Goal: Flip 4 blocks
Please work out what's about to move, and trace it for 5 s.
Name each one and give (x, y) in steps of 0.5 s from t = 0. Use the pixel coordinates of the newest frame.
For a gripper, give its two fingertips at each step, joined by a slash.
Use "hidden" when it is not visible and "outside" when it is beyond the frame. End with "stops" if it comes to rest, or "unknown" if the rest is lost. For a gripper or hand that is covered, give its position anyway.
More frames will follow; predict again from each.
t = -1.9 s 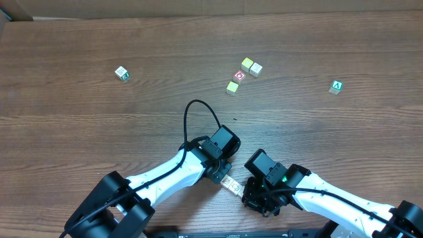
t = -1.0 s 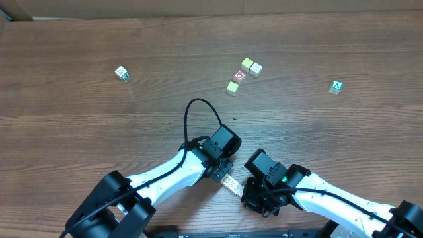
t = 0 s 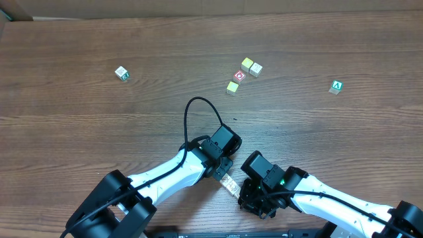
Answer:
robot's left gripper: (218, 161)/(218, 161) (218, 160)/(218, 160) (218, 160)/(218, 160) (219, 160)/(219, 160) (220, 159)/(220, 159) (221, 159)/(221, 159) (223, 158)/(223, 158) (225, 157)/(225, 157) (227, 157)/(227, 157) stops

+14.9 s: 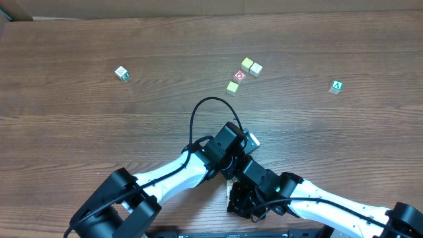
robot's left gripper: (239, 159)/(239, 159) (239, 158)/(239, 158) (239, 156)/(239, 156) (239, 156)/(239, 156) (238, 155)/(238, 156) (238, 151)/(238, 151) (238, 150)/(238, 150) (235, 147)/(235, 147) (214, 138)/(214, 138) (189, 143)/(189, 143) (189, 143)/(189, 143)
robot's right gripper: (229, 210)/(229, 210) (229, 210)/(229, 210) (229, 210)/(229, 210) (229, 210)/(229, 210) (229, 210)/(229, 210) (229, 210)/(229, 210) (225, 218)/(226, 218) (232, 218)/(232, 218) (250, 211)/(250, 211) (250, 201)/(250, 201) (249, 201)/(249, 201)

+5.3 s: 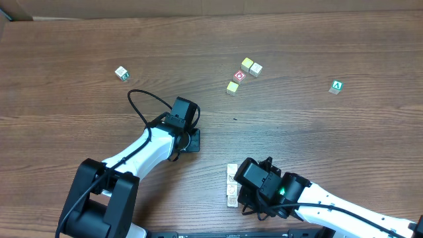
robot's left gripper: (189, 143)/(189, 143) (189, 143)/(190, 143) (189, 143)/(190, 143) (190, 143)/(190, 143) (189, 143)/(190, 143) (189, 142)/(189, 142) (155, 121)/(155, 121) (83, 202)/(84, 202) (52, 228)/(95, 226) stops
robot's right gripper: (247, 199)/(247, 199) (243, 199)/(243, 199) (242, 199)/(242, 199) (240, 199)/(240, 199) (242, 201)/(242, 201) (265, 195)/(265, 195) (309, 153)/(309, 153) (350, 117)/(361, 127) (340, 106)/(377, 136) stops

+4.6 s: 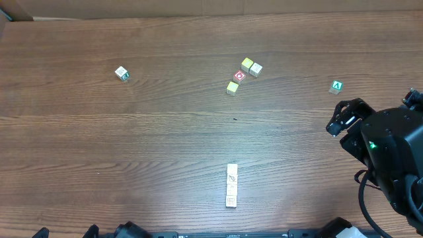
robot's left gripper: (52, 228)/(95, 226) (52, 228)/(95, 226) (52, 228)/(96, 226) (53, 228)/(96, 226) (53, 228)/(96, 226) (53, 228)/(96, 226) (53, 228)/(96, 226) (53, 228)/(96, 226) (53, 228)/(96, 226) (56, 208)/(96, 189) (98, 146)/(127, 134)
robot's right gripper: (340, 106)/(377, 136) (345, 106)/(382, 136) outside (372, 127)/(373, 138) (344, 124)/(357, 133) (325, 128)/(348, 137) (320, 129)/(346, 136) stops

